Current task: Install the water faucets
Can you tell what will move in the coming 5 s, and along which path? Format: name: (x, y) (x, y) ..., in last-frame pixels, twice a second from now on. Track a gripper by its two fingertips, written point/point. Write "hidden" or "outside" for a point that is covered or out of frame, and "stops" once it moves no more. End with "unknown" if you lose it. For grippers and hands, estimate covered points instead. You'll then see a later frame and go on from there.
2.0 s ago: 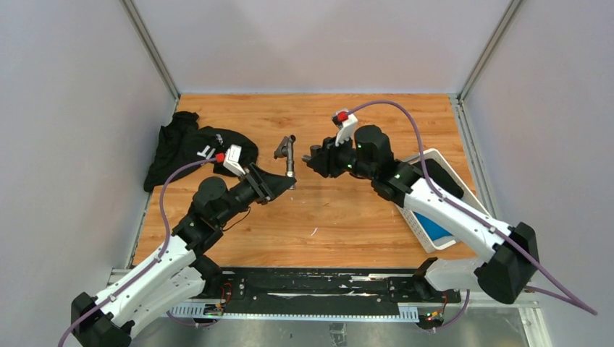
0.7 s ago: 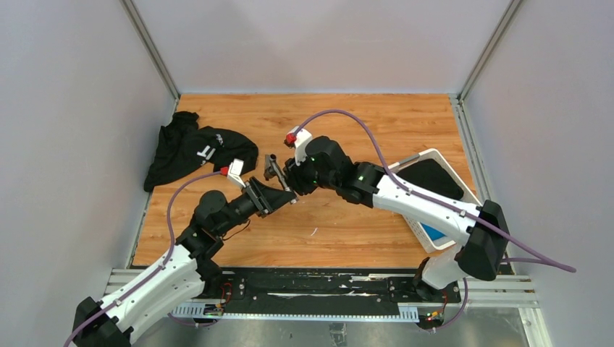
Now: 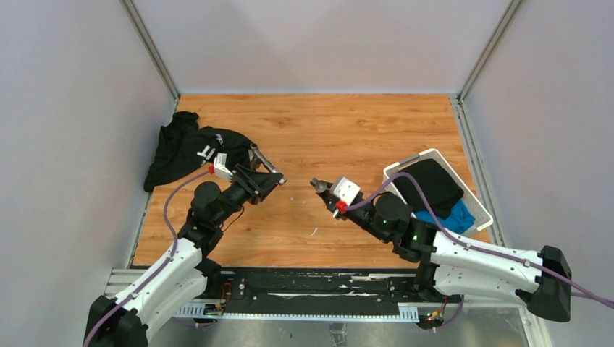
small metal tee fitting: (319, 186) (298, 192) (283, 198) (282, 199) (281, 199) stops
robot's left gripper: (280, 179)/(281, 174) (274, 168)/(273, 162) (274, 173)/(274, 167) (274, 177)/(274, 170) (274, 178)/(274, 171) (273, 179)/(274, 173) (273, 179)/(273, 173) (272, 181)/(273, 175) stops
robot's right gripper: (318, 190)/(323, 182) (296, 191)/(301, 184) (283, 199)/(286, 195) (283, 198)/(285, 194) (281, 197)/(283, 193) stops

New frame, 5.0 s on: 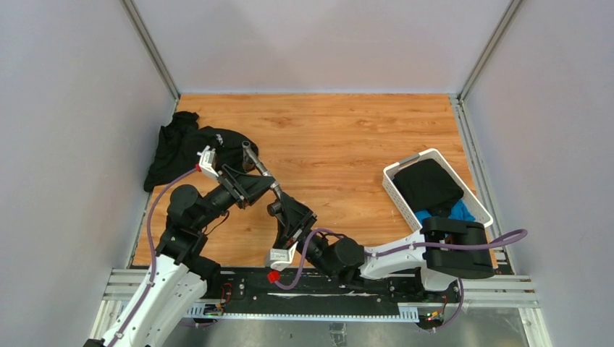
metal faucet with lever handle: (253, 161) (252, 163) (251, 165) (251, 164) (251, 163) (252, 162) (252, 164) (250, 170) (246, 173) (240, 173) (237, 169)
small metal tee fitting: (277, 200) (277, 200) (277, 199) (276, 199) (274, 200) (272, 200) (270, 202) (265, 207) stops
robot's left gripper: (273, 183)/(273, 178) (270, 183)/(270, 178) (269, 187)/(268, 182) (268, 186)/(267, 182) (267, 185)/(266, 181) (267, 186)/(267, 181) (267, 186)/(267, 181) (269, 190)/(269, 184) (266, 192)/(266, 186) (259, 191)/(260, 186) (253, 187)/(253, 183)
robot's right gripper: (276, 198)/(280, 193) (273, 199)/(279, 193) (272, 201)/(279, 194) (271, 201)/(278, 194) (269, 202)/(275, 195) (268, 204)/(273, 197) (265, 205)/(270, 198) (259, 211)/(263, 204) stops

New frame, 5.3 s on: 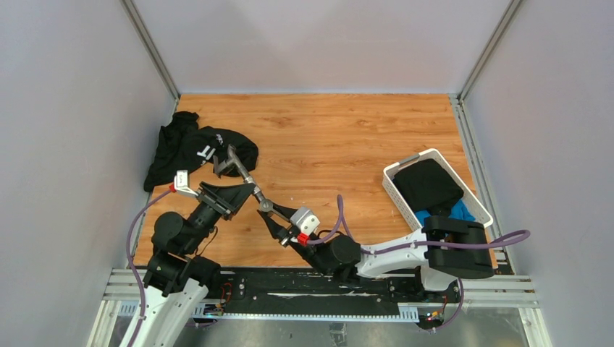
metal faucet with lever handle: (234, 166) (232, 160) (229, 155) (230, 154) (230, 152) (234, 161) (252, 185) (256, 201) (255, 211) (259, 208) (263, 202)
small metal tee fitting: (265, 203) (267, 197) (269, 191) (269, 191) (270, 192) (274, 194) (281, 210) (297, 207) (322, 197) (327, 195) (327, 195)
robot's left gripper: (252, 186)/(252, 182) (249, 179)/(249, 177) (247, 177)/(247, 176) (247, 175)/(247, 175) (248, 175)/(248, 174) (252, 177)/(252, 176) (263, 205)/(264, 202) (256, 213)/(259, 210) (257, 221)/(262, 219) (260, 216)/(265, 214) (263, 209)/(270, 208)
robot's right gripper: (258, 210)/(265, 203) (258, 202)/(265, 195) (259, 199)/(265, 193) (259, 201)/(264, 194) (259, 202)/(264, 195) (264, 201)/(269, 194) (279, 220)/(283, 217) (295, 209)/(300, 207) (322, 201)/(329, 198) stops

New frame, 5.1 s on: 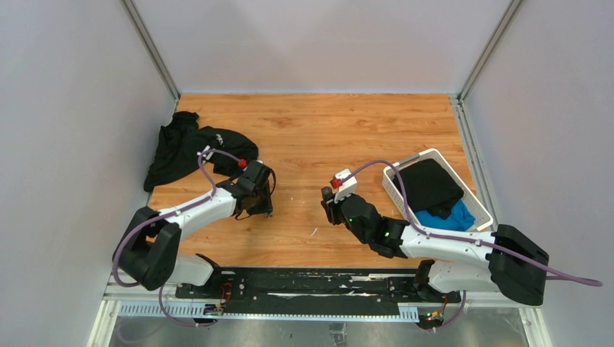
metal faucet with lever handle: (264, 201) (262, 190) (258, 151) (245, 144) (235, 148) stops
small metal tee fitting: (327, 195) (328, 192) (322, 191) (287, 201) (267, 201) stops
robot's left gripper: (263, 210)/(270, 209) (263, 211)/(269, 211) (266, 169)/(271, 168) (264, 163)/(266, 160) (256, 164)/(256, 162) (259, 169)/(259, 166) stops
robot's right gripper: (323, 200)/(330, 196) (324, 200)/(331, 196) (323, 195)/(330, 189) (280, 204)/(285, 198) (270, 201)/(272, 198) (268, 194)/(271, 190) stops

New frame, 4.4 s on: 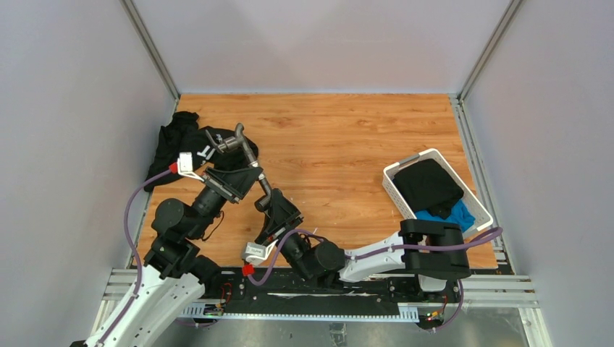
metal faucet with lever handle: (237, 147) (237, 147) (237, 148) (237, 148) (234, 153) (226, 163) (231, 169) (230, 171) stops
small metal tee fitting: (266, 196) (265, 196) (265, 197) (265, 198) (267, 196) (274, 186) (280, 187) (287, 202) (274, 205) (270, 207) (268, 209)
robot's left gripper: (260, 168)/(261, 167) (260, 168)/(262, 167) (259, 167)/(261, 167) (262, 169)/(263, 169) (259, 171)/(260, 171) (256, 173)/(256, 172) (259, 181)/(259, 180) (257, 182)/(257, 180) (257, 186)/(258, 183) stops
robot's right gripper: (268, 193)/(271, 189) (266, 194)/(270, 190) (265, 193)/(268, 189) (266, 196)/(271, 191) (264, 196)/(272, 190) (267, 191)/(274, 185) (281, 194)/(287, 186) (287, 207)/(290, 199) (275, 205)/(276, 202) (275, 204)/(276, 200) (271, 208)/(272, 205)

